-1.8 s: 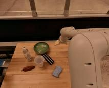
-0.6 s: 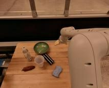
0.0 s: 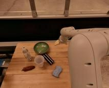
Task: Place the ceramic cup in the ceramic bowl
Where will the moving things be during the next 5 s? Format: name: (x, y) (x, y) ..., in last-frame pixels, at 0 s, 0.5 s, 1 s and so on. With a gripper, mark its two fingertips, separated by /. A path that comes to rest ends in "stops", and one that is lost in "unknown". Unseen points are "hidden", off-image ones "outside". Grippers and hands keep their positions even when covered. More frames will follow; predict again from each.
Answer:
translucent white cup: (40, 61) (40, 61) (40, 61) (40, 61) (40, 61) (40, 61) (40, 61) (40, 61) (39, 61) (39, 61) (40, 57)
robot's right gripper: (55, 46)/(64, 44) (54, 45)/(64, 44) (51, 47)/(61, 44) (47, 51)/(57, 46) (45, 53)/(55, 48) (43, 54)/(53, 49) (41, 56)/(50, 50) (39, 59)/(48, 53) (40, 61)/(46, 57) (43, 60)/(43, 60) (43, 57)/(43, 57)

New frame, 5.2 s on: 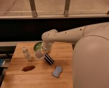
translucent white cup: (40, 55) (38, 47) (37, 44) (38, 43) (38, 43) (40, 43) (41, 44) (42, 45) stops
robot's right gripper: (43, 54)/(44, 53) (41, 45)/(42, 45) (40, 42)/(41, 41) (41, 42)/(41, 41) (41, 42)/(41, 42) (42, 42)/(43, 41) (43, 42)/(44, 42) (44, 43)/(45, 43) (43, 44)/(45, 43) (41, 45)/(47, 42) (40, 45)/(48, 42)

